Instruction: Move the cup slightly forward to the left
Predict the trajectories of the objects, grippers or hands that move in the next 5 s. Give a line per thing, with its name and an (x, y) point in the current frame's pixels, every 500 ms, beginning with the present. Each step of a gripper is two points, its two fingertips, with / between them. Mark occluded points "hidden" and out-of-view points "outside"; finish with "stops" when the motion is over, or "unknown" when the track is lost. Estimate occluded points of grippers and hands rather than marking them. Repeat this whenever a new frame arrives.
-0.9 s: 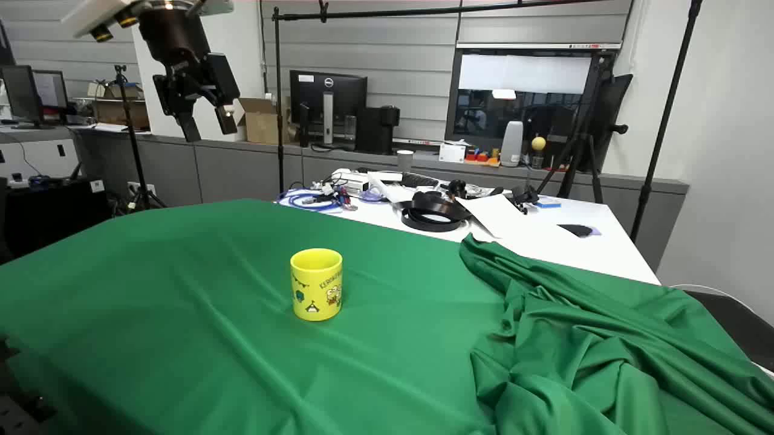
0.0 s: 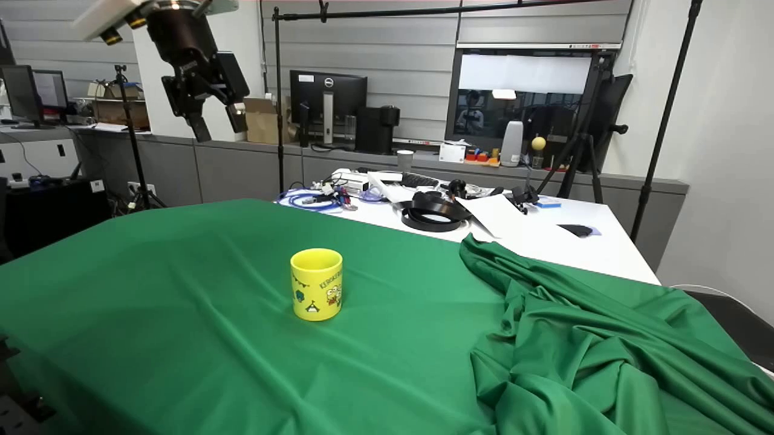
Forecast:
yellow cartoon cup: (317, 284) (317, 284) (317, 284) (317, 284) (317, 284) (317, 284) (318, 284) (321, 283) (327, 270) (328, 240) (318, 234)
black two-finger gripper: (204, 140)/(241, 132) (237, 156)/(273, 152) (271, 171)/(305, 172) (289, 188)/(323, 194) (280, 210)/(315, 219) (278, 234)/(314, 247) (285, 250)/(313, 261) (298, 259)/(310, 265) (308, 250)/(313, 253) (309, 221)/(314, 224) (298, 219)/(304, 219)

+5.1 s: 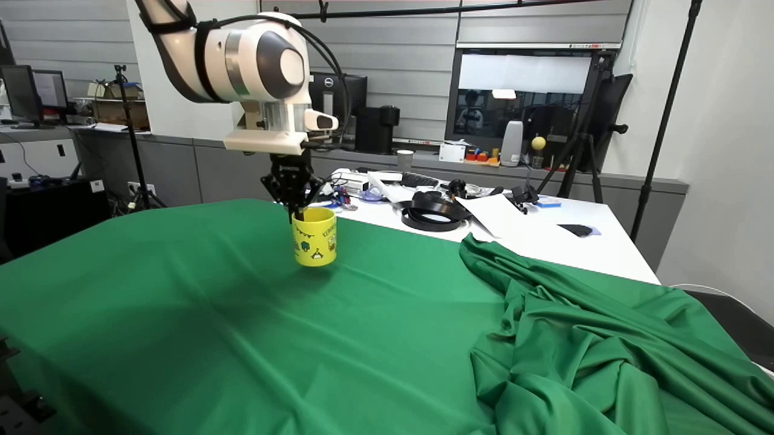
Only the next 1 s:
yellow cartoon cup: (314, 237) (308, 253) (307, 255)

